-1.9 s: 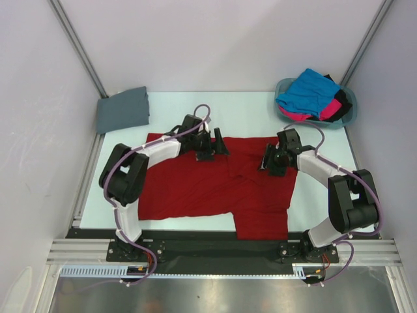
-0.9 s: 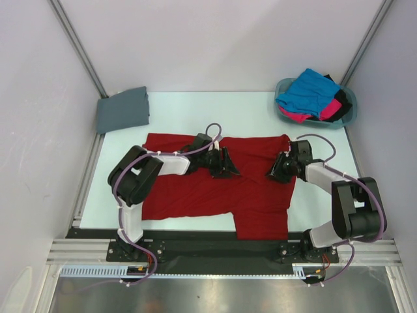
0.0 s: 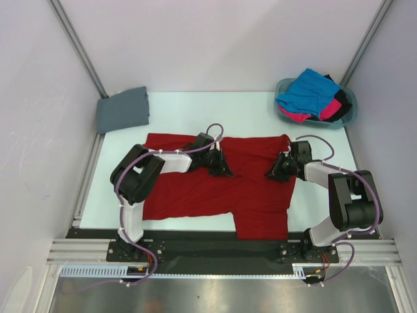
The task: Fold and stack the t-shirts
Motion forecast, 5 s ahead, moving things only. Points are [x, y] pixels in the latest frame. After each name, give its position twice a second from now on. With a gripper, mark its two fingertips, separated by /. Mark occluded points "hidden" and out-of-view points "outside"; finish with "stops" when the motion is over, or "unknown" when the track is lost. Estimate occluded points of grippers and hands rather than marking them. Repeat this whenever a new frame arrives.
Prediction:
robot's left gripper: [233, 175]/[233, 175] [233, 175]/[233, 175] [234, 172]/[234, 172] [228, 176]/[232, 175] [229, 174]/[229, 174] [229, 173]/[229, 173] [230, 169]/[230, 169] [230, 169]/[230, 169] [229, 171]/[229, 171] [213, 173]/[228, 172] [188, 176]/[208, 176]
robot's right gripper: [265, 175]/[266, 176] [266, 174]/[266, 174] [267, 176]/[267, 176] [267, 176]/[267, 176] [267, 176]/[267, 176] [267, 176]/[267, 176] [267, 176]/[267, 176] [268, 169]/[268, 169] [269, 172]/[269, 172] [273, 167]/[287, 173] [277, 174]/[291, 179]

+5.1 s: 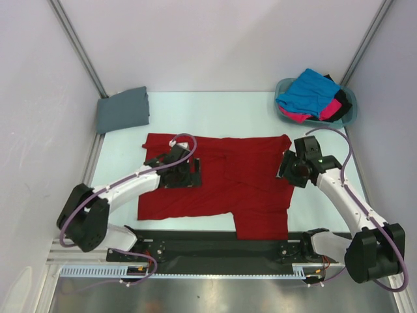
robot's left gripper: [179, 185]/[200, 183] [156, 203]/[177, 197] [139, 215]/[160, 204] [142, 212]/[163, 203] [152, 212]/[168, 205] [152, 212]/[168, 205] [152, 210]/[166, 204] [153, 204]/[167, 199] [155, 202]/[170, 198] [158, 200]/[174, 196] [162, 199]/[178, 196]
robot's right gripper: [276, 177]/[289, 182] [271, 206]/[286, 211] [277, 214]/[295, 220] [274, 213]/[291, 219] [276, 224]/[289, 229] [278, 225]/[280, 226] [274, 220]/[274, 220] [267, 204]/[267, 204] [266, 183]/[266, 183] [258, 166]/[276, 170] [267, 188]/[283, 196]

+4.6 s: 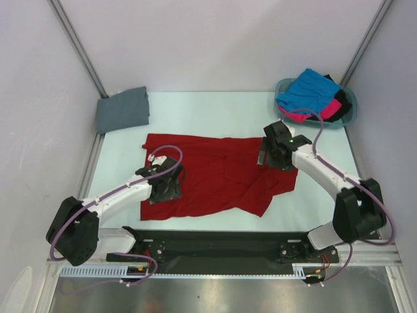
robot's right gripper: [263, 164]/[282, 168] [264, 195]/[279, 203] [262, 202]/[267, 206] [256, 188]/[256, 188] [248, 166]/[249, 166] [254, 155]/[263, 157] [264, 174]/[271, 177] [255, 172]/[261, 176] [254, 173]/[254, 173] [273, 169]/[273, 169] [281, 179]/[281, 179]

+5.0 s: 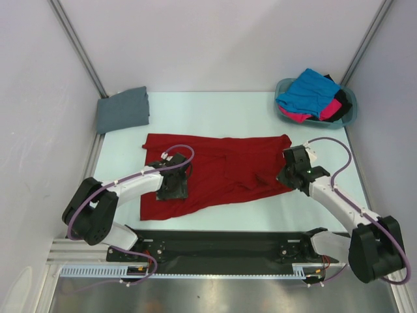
robot's left gripper: [166, 199]/[182, 198] [166, 199]/[182, 198] [166, 199]/[182, 198] [166, 199]/[183, 198] [167, 199]/[183, 198] [166, 199]/[182, 198] [167, 198]/[183, 198] [166, 197]/[183, 197] [159, 197]/[176, 192] [152, 219]/[167, 210] [149, 223]/[160, 212]
robot's right gripper: [280, 178]/[280, 178] [274, 155]/[274, 155] [274, 161]/[274, 161] [281, 159]/[281, 159] [270, 164]/[279, 168] [269, 171]/[275, 173] [276, 190]/[280, 191] [268, 185]/[276, 188] [228, 178]/[235, 179] [206, 181]/[213, 181] [210, 185]/[218, 184]

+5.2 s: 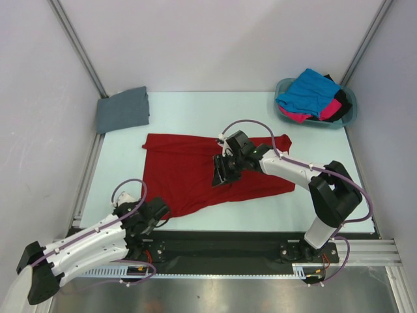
robot's left gripper: [151, 223]/[157, 215] [153, 218]/[154, 216] [154, 215]/[154, 215] [149, 206]/[150, 204] [147, 202]/[156, 189] [149, 217]/[156, 204] [149, 223]/[154, 213] [152, 218]/[152, 218] [153, 199]/[153, 199] [146, 184]/[146, 184] [147, 177]/[147, 177]
robot's right gripper: [213, 185]/[220, 184] [220, 181]/[227, 180] [221, 180]/[228, 179] [221, 180]/[229, 179] [224, 181]/[231, 180] [225, 182]/[233, 181] [229, 182]/[236, 181] [229, 181]/[236, 180] [230, 181]/[237, 180] [232, 181]/[239, 180] [234, 179]/[242, 178]

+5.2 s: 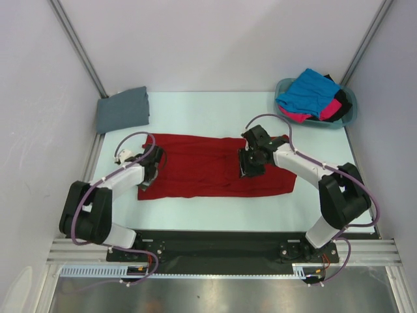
robot's left gripper: [142, 184]/[147, 178] [140, 170]/[147, 164] [160, 156]/[175, 151] [171, 153]/[185, 152] [175, 151]/[188, 151] [178, 161]/[189, 160] [186, 178]/[196, 175] [188, 209]/[199, 205] [188, 196]/[203, 193] [190, 160]/[208, 164] [181, 178]/[197, 184]
robot's right gripper: [240, 177]/[248, 176] [247, 169]/[256, 170] [250, 169]/[264, 171] [249, 170]/[262, 173] [246, 165]/[259, 167] [245, 157]/[257, 160] [236, 143]/[248, 145] [219, 131]/[233, 132] [219, 132]/[231, 132] [233, 110]/[249, 108] [236, 142]/[250, 140]

